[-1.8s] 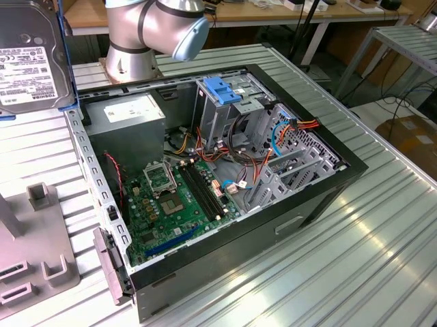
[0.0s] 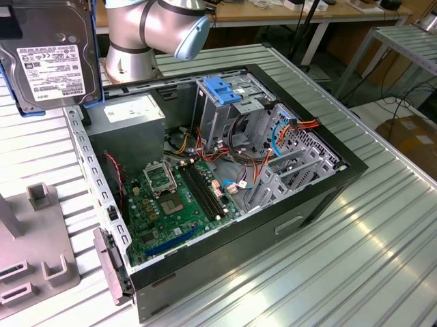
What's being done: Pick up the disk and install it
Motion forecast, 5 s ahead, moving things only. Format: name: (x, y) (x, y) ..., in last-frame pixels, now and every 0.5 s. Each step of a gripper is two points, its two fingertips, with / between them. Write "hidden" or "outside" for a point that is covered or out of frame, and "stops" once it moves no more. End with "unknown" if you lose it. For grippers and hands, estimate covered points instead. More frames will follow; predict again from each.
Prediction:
hard disk in blue caddy: (50, 53) (56, 53) (63, 53) (69, 53) (75, 53) (84, 52) (93, 52) (102, 52) (109, 53) (115, 53) (121, 54)
gripper: (10, 28)/(13, 41) (15, 30)/(18, 43) (19, 31)/(23, 44) (26, 32)/(29, 45) (38, 31)/(42, 44) (52, 30)/(57, 42) (65, 29)/(70, 41) (72, 29)/(77, 41) (80, 30)/(86, 42) (87, 31)/(93, 43) (93, 32)/(99, 44)

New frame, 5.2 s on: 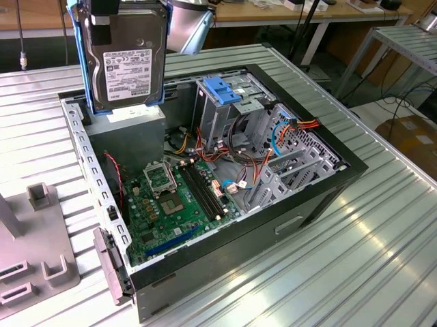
hard disk in blue caddy: (124, 55) (136, 57) (149, 59) (161, 61) (165, 61) (167, 61) (168, 62) (169, 62) (170, 63) stops
gripper: (97, 33)/(103, 45) (104, 34)/(111, 46) (116, 35)/(123, 47) (139, 40)/(147, 52) (141, 40)/(149, 52) (142, 40)/(150, 52) (143, 40)/(151, 52) (145, 41)/(153, 52) (145, 42)/(153, 54) stops

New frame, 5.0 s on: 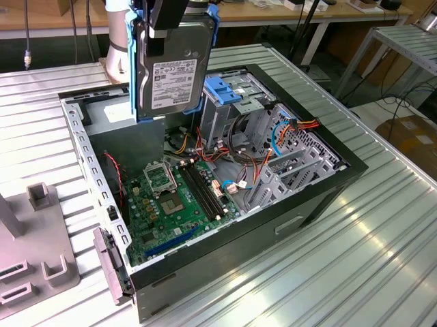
hard disk in blue caddy: (171, 65) (172, 66) (173, 67) (175, 67) (177, 67) (179, 67) (181, 67) (183, 67) (184, 67) (186, 67) (188, 69)
gripper: (147, 44)/(155, 56) (148, 44)/(156, 56) (149, 45)/(157, 57) (151, 45)/(159, 57) (153, 45)/(161, 57) (155, 45)/(163, 56) (157, 45)/(165, 56) (159, 45)/(168, 56) stops

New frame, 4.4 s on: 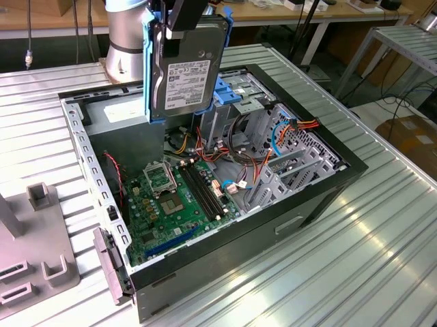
hard disk in blue caddy: (186, 67) (188, 69) (189, 70) (191, 72) (193, 73) (195, 74) (197, 75) (199, 75) (201, 76) (203, 77) (205, 78)
gripper: (162, 45)/(170, 56) (162, 45)/(171, 56) (164, 47)/(173, 58) (167, 50)/(176, 62) (169, 51)/(178, 63) (170, 52)/(180, 64) (173, 52)/(182, 64) (175, 52)/(184, 64) (177, 53)/(187, 65) (180, 55)/(190, 67) (182, 56)/(192, 69)

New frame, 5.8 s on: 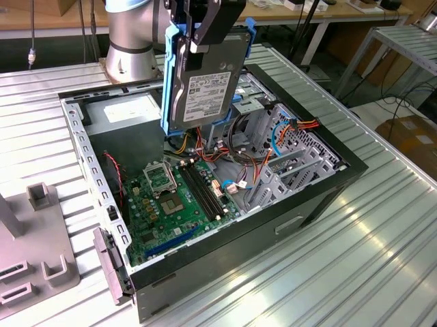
hard disk in blue caddy: (207, 79) (209, 79) (214, 80) (221, 81) (225, 86) (230, 91) (234, 96) (238, 99) (244, 98) (250, 98) (252, 97)
gripper: (183, 57)/(193, 69) (184, 57)/(194, 69) (195, 57)/(205, 69) (198, 58)/(208, 70) (202, 63)/(212, 75) (207, 68)/(218, 81) (212, 74)/(224, 87) (215, 76)/(227, 90) (223, 76)/(234, 88) (230, 75)/(242, 87) (231, 75)/(243, 87)

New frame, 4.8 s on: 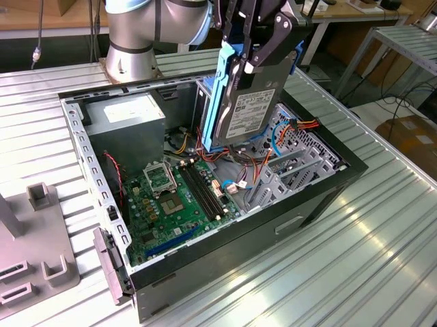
hard disk in blue caddy: (252, 97) (252, 97) (252, 98) (253, 99) (256, 102) (259, 105) (263, 104) (266, 103) (270, 103) (275, 102) (281, 101)
gripper: (231, 75)/(243, 87) (231, 75)/(243, 87) (231, 75)/(243, 87) (233, 76)/(244, 89) (236, 80)/(248, 93) (238, 82)/(250, 95) (238, 82)/(250, 95) (239, 82)/(252, 95) (247, 80)/(260, 93) (256, 78)/(269, 90) (264, 77)/(277, 89)

